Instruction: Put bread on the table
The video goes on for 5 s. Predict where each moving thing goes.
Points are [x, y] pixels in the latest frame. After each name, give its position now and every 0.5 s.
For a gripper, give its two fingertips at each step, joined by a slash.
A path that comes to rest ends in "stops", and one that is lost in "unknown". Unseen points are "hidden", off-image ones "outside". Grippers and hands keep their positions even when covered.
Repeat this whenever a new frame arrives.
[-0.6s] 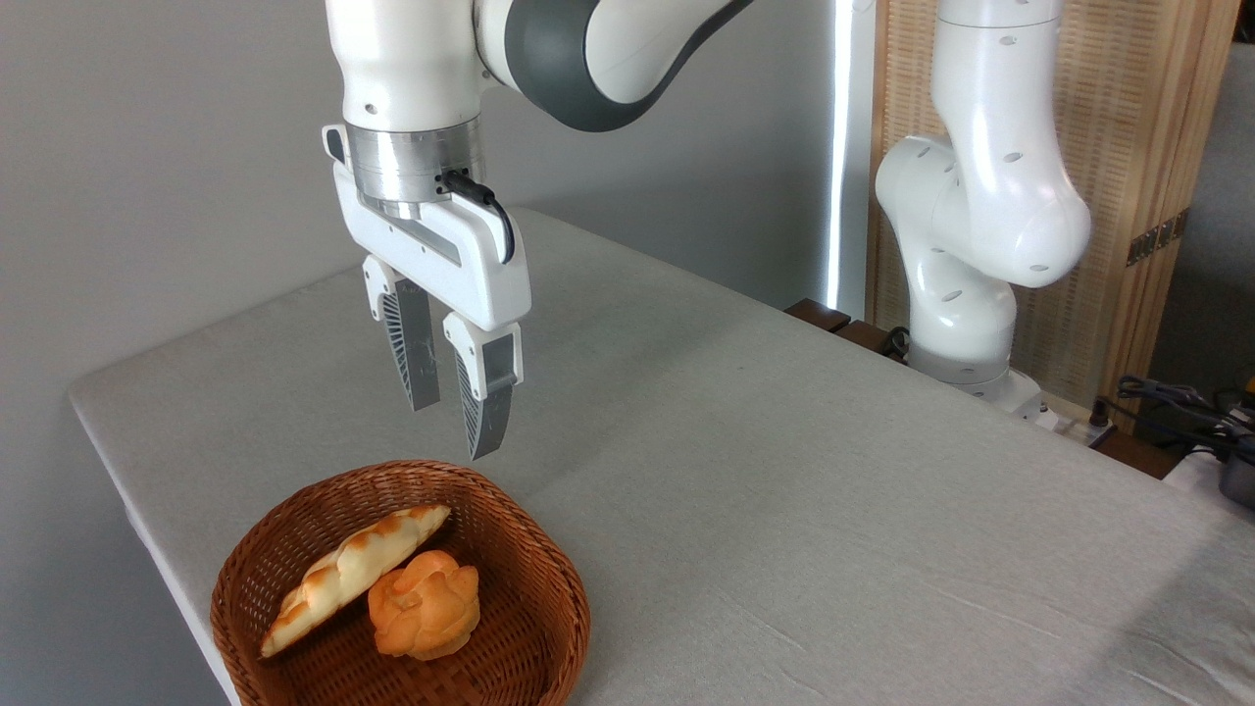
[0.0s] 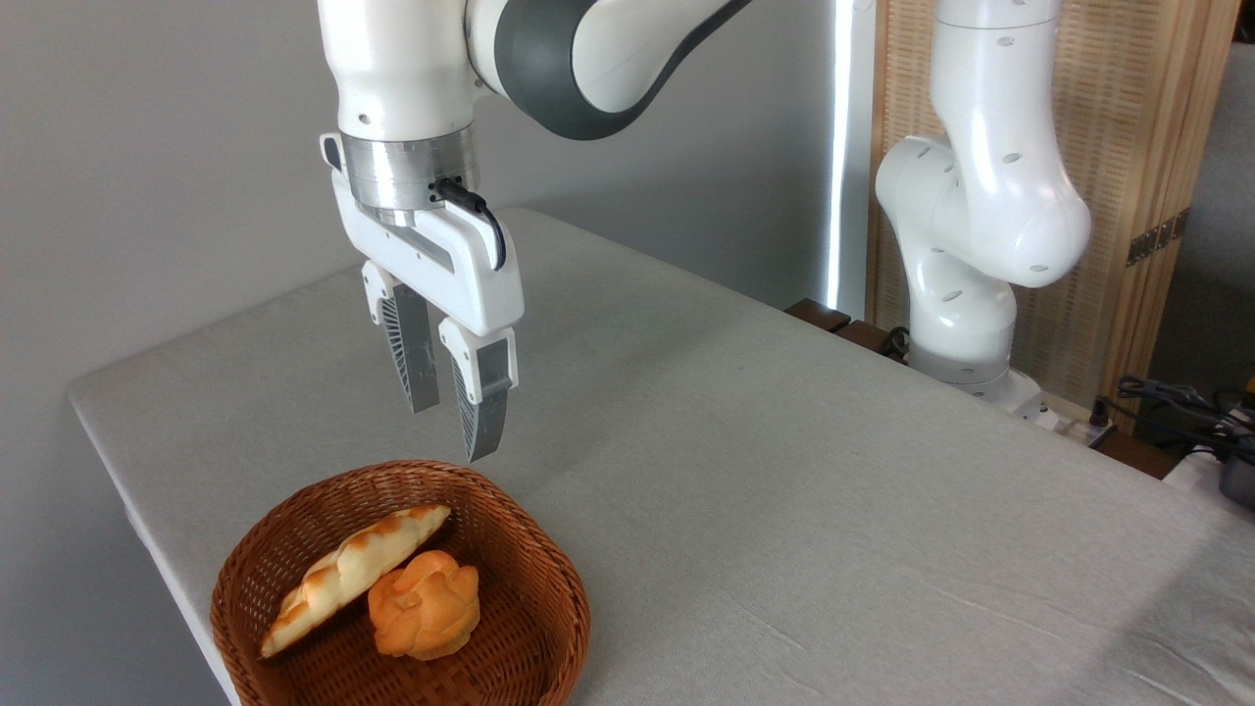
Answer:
robot gripper: [426, 408]/[480, 457] [426, 408]/[480, 457] [426, 408]/[480, 457] [426, 408]/[480, 457] [426, 408]/[480, 457] [412, 413]/[467, 463] [399, 418]/[454, 470] [349, 468]/[403, 526] [310, 532]/[359, 593] [303, 563]/[342, 614] [305, 576]/[332, 609]

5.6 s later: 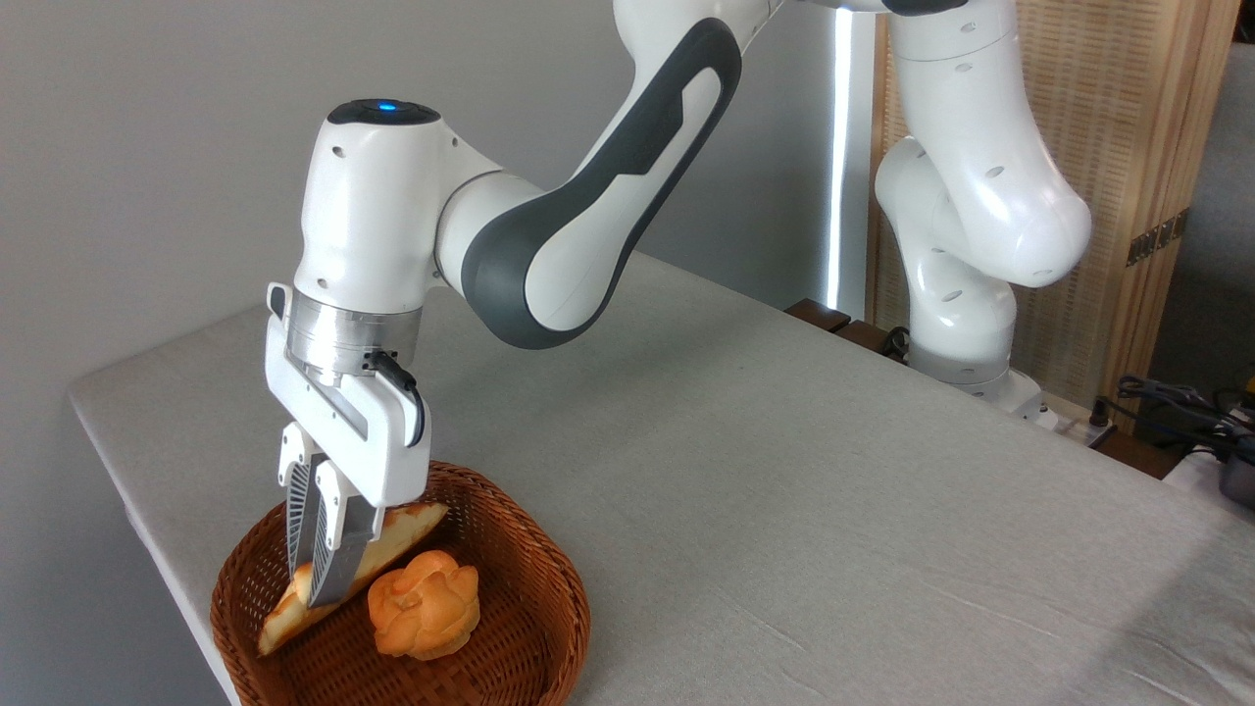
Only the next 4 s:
long braided bread: [347, 571] [347, 561] [347, 561] [345, 498] [386, 421] [493, 377] [557, 391] [563, 426] [567, 447]
robot gripper: [304, 577]/[324, 602] [302, 565]/[322, 588] [304, 566]/[320, 587] [299, 497]/[316, 518] [340, 417]/[358, 438] [449, 378]/[469, 398] [508, 390]/[529, 411] [495, 407]/[520, 432] [486, 418]/[514, 445]

